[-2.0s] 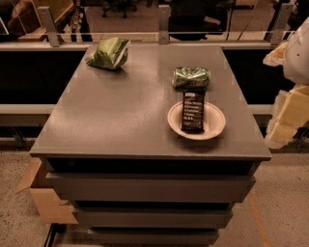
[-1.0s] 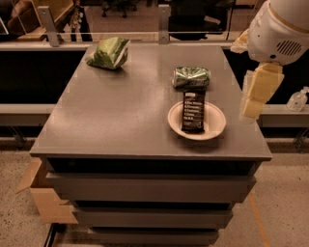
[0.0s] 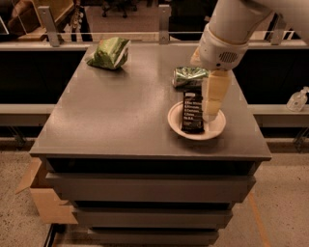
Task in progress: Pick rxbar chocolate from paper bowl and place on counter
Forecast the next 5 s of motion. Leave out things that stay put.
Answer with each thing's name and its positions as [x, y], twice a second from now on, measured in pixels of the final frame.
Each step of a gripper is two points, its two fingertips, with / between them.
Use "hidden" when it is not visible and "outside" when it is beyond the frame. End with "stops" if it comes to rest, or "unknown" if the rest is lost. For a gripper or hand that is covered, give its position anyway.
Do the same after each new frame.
black chocolate rxbar: [193, 111] [193, 111] [193, 111] [193, 111] [193, 111] [193, 111] [193, 112] [198, 113] [203, 114] [207, 106] [206, 103]
white paper bowl: [196, 121] [196, 121] [196, 121] [196, 121] [196, 121] [196, 121] [196, 121] [201, 123] [205, 124] [209, 122] [209, 121]
robot gripper: [209, 120]/[192, 63] [203, 122]/[187, 68] [201, 124]/[185, 73] [200, 127]/[185, 76] [199, 129]/[185, 80] [200, 130]/[188, 87] [199, 123]/[193, 95] [204, 121]/[199, 97] [209, 119]/[206, 100] [213, 111]/[210, 94] [212, 109]/[209, 92]

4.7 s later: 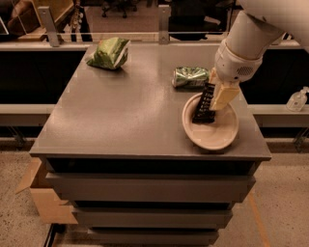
black chocolate rxbar: [208, 103] [206, 104] [203, 104] [200, 108] [198, 112] [197, 113] [197, 113] [199, 115] [199, 117] [199, 107] [199, 95]
white paper bowl: [210, 121] [208, 121] [206, 121] [202, 119] [198, 117] [197, 117] [197, 117] [200, 121] [201, 123] [201, 121] [202, 119]
robot gripper: [214, 109]/[211, 92] [211, 109]/[208, 91] [208, 109]/[205, 91] [206, 112]/[199, 91] [207, 120]/[190, 82] [205, 123]/[185, 79] [197, 117]/[187, 93] [194, 108]/[190, 100] [192, 104]/[190, 100] [196, 94]/[193, 90] [197, 82]/[194, 78]

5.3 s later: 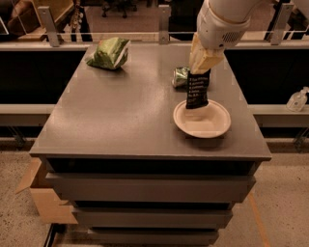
black chocolate rxbar: [198, 86] [188, 78] [170, 72] [151, 74] [134, 79] [124, 86] [114, 98] [115, 99] [116, 103] [120, 112] [122, 117]
robot gripper: [196, 73]/[194, 69] [186, 64]/[183, 60] [168, 57]/[165, 54] [148, 59]/[145, 55] [129, 63]/[127, 59] [119, 70]/[117, 66] [110, 83]/[108, 79] [111, 85]/[109, 80] [113, 89]/[111, 84] [113, 97]/[111, 93] [114, 103]/[112, 98]

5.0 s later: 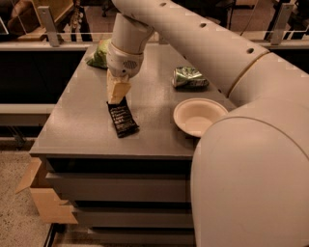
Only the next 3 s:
robot gripper: [114, 103]/[112, 98] [113, 103]/[111, 98] [111, 103]/[109, 98] [116, 114]/[103, 85] [123, 115]/[106, 75] [130, 111]/[113, 67] [138, 107]/[120, 58]

